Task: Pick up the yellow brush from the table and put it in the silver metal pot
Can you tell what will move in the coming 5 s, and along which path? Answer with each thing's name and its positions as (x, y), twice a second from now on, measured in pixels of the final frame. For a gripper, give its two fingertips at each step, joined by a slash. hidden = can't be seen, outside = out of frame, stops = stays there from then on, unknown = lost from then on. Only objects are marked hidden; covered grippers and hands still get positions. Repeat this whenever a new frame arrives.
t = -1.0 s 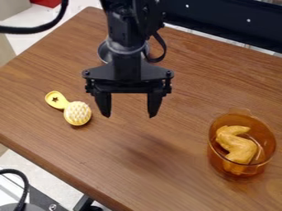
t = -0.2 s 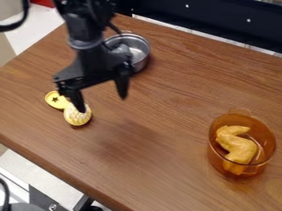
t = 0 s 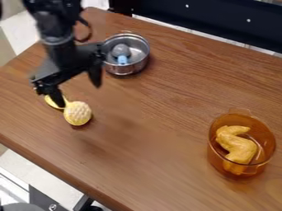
yellow brush: (70, 109) (70, 109) (69, 108) (69, 106) (71, 89) (80, 51) (100, 29) (117, 38) (124, 46) (123, 50) (123, 50)
black robot gripper: (62, 107)/(98, 87) (56, 113)/(82, 91) (59, 116)/(79, 98) (59, 113)/(70, 104) (62, 95)/(71, 89) (70, 58)/(78, 54) (91, 38)/(95, 33) (107, 45)/(110, 39) (116, 49)/(119, 41) (110, 48)/(119, 34) (94, 53)/(113, 35)

